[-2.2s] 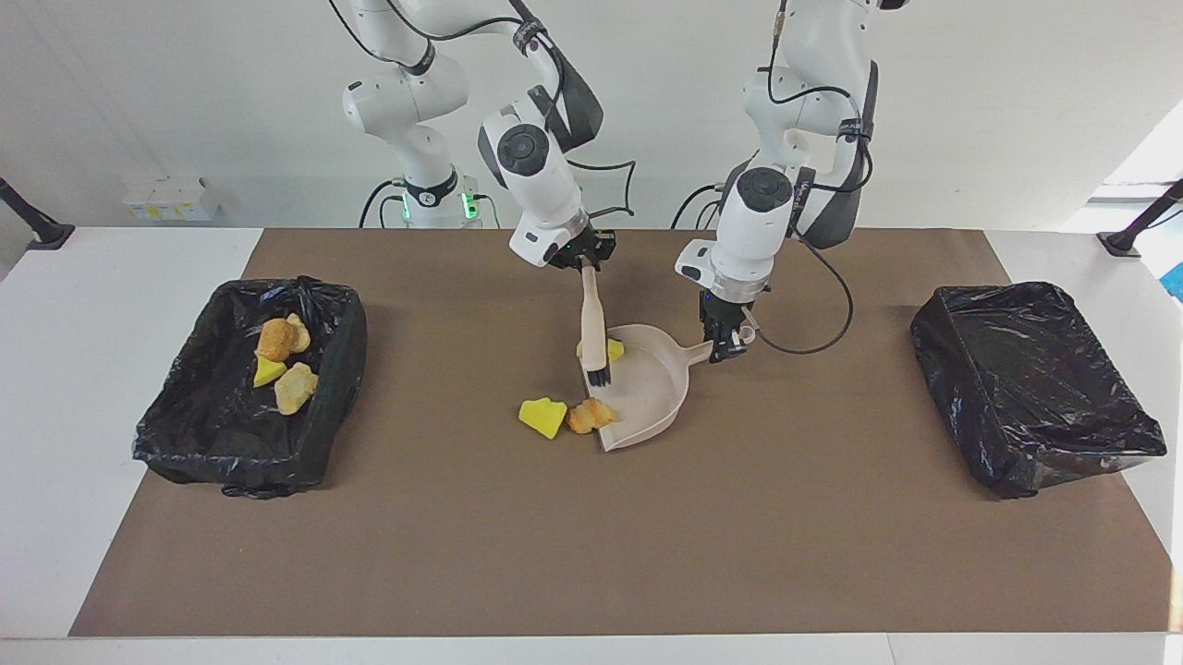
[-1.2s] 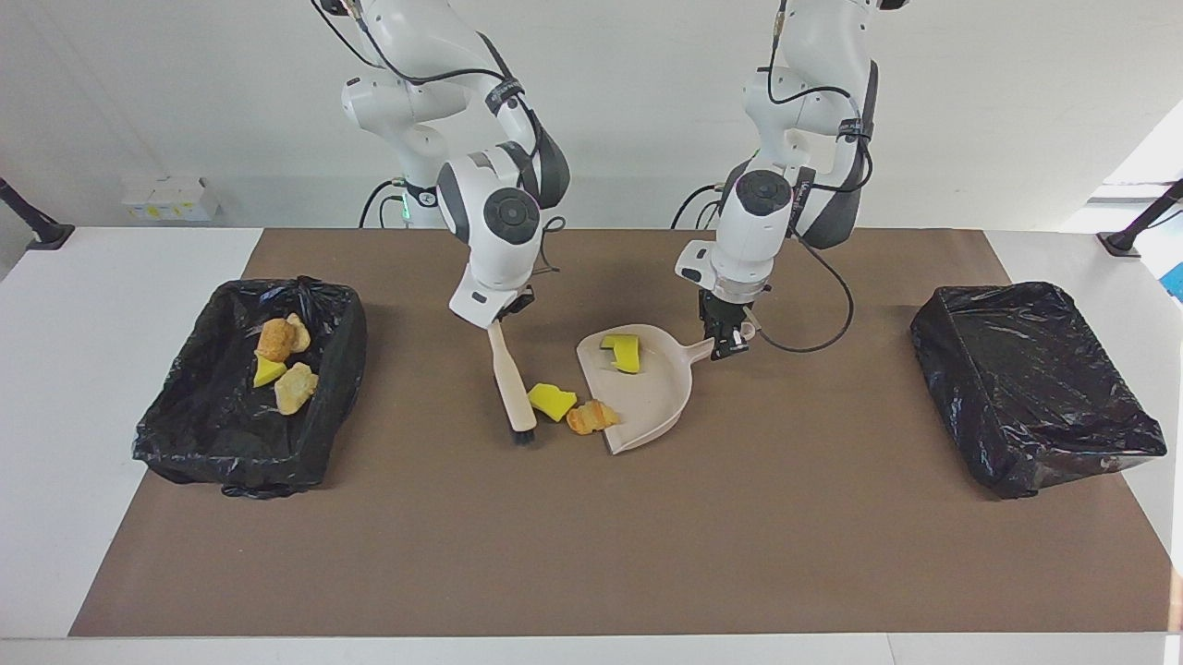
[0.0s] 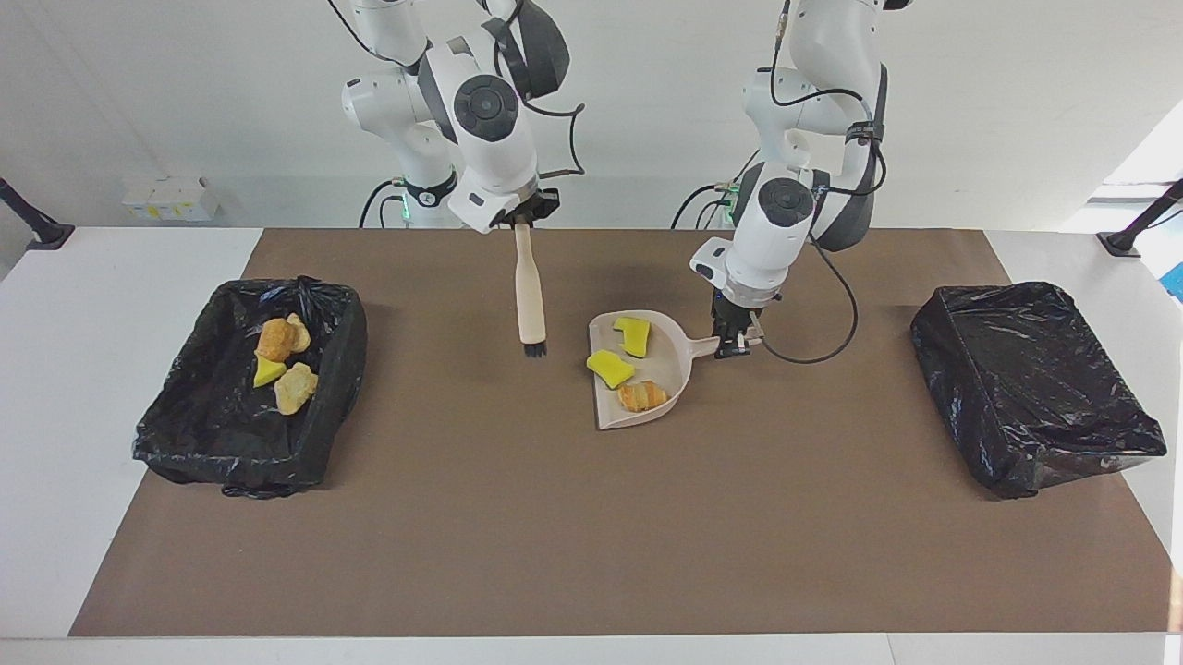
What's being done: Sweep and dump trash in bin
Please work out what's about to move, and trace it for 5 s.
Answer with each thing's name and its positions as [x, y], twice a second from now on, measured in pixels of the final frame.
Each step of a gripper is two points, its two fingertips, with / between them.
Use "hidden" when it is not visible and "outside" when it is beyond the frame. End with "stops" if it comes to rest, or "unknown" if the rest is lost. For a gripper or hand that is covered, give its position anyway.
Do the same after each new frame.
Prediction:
beige hand brush: [529, 286] [536, 266] [565, 270] [583, 281] [609, 300] stops
beige dustpan: [647, 364] [690, 357] [738, 344] [820, 333] [965, 306] [1032, 300] [1074, 312] [1114, 343] [1122, 321] [1086, 305] [995, 321]
yellow sponge chunk: [610, 368] [651, 357] [698, 344] [781, 334] [929, 308] [995, 303] [1029, 322] [1038, 371] stops
notched yellow sponge piece: [632, 334] [672, 323] [718, 308] [795, 298] [932, 271] [997, 267] [1031, 281] [1049, 322] [1039, 327] [1041, 329] hidden
golden croissant: [641, 395] [685, 389] [734, 378] [820, 368] [972, 339] [1042, 331] [1076, 346] [1068, 400] [1057, 403] stops
robot's left gripper: [715, 343]/[720, 357] [756, 337]/[760, 352] [828, 325]/[834, 340] [924, 312]/[931, 328] [1045, 280]/[1056, 296] [1127, 259]/[1140, 274] outside outside outside [1143, 239]/[1157, 256] [1038, 257]/[1054, 271]
robot's right gripper: [517, 228]/[531, 227] [524, 208]/[538, 208] [558, 218]/[571, 217] [591, 239]/[603, 238] [598, 256]/[611, 255] [594, 262]/[621, 260] [548, 302]/[597, 300] [411, 345]/[466, 347] [328, 291]/[389, 298] [236, 211]/[300, 222] [224, 196]/[288, 206]

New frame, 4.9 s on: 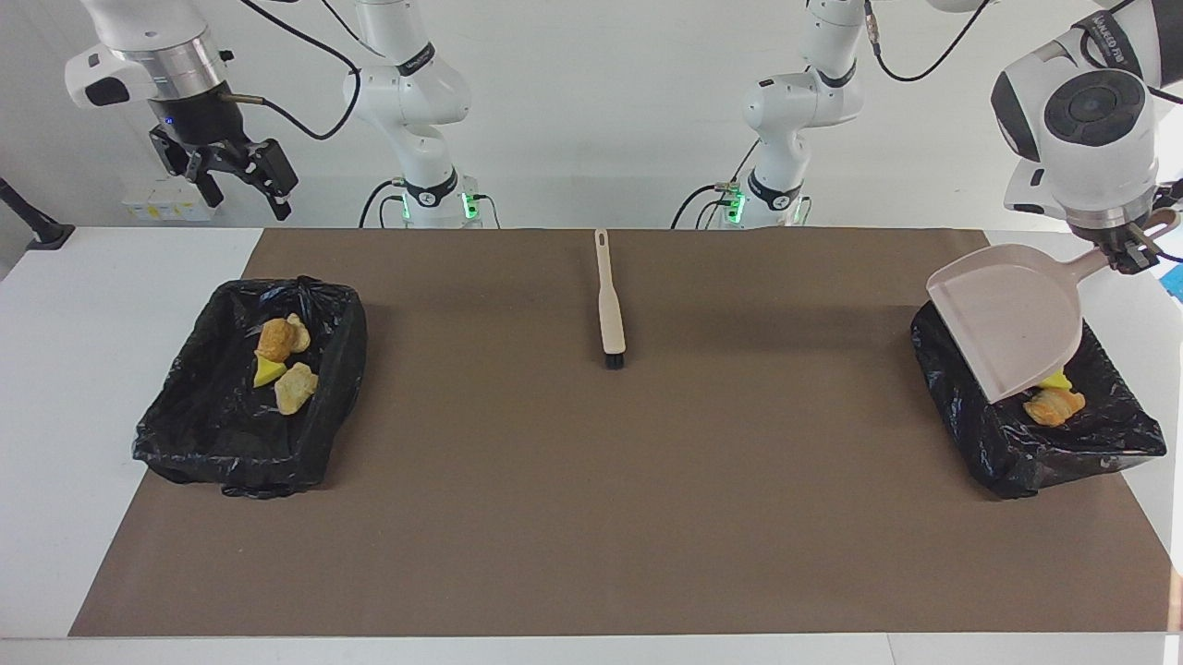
beige dustpan: [1017, 314] [879, 357] [786, 402] [715, 451] [675, 460] [642, 466] [617, 467] [608, 462] stops
robot's left gripper: [1057, 253]/[1072, 268] [938, 278]/[957, 289] [793, 313]/[812, 320] [701, 376]/[720, 379] [635, 361]/[654, 362] [612, 382]/[630, 382] [598, 387]/[622, 387] [637, 372]/[692, 369] [725, 366]/[783, 365] [821, 355]/[881, 356] [898, 309]/[962, 314]
robot's right gripper: [223, 195]/[285, 207] [232, 205]/[297, 211] [238, 205]/[303, 211] [243, 206]/[308, 211] [243, 206]/[308, 211] [243, 206]/[308, 211] [240, 205]/[305, 211] [247, 207]/[312, 212] [247, 207]/[312, 212] [249, 208]/[314, 212] [264, 199]/[329, 202]

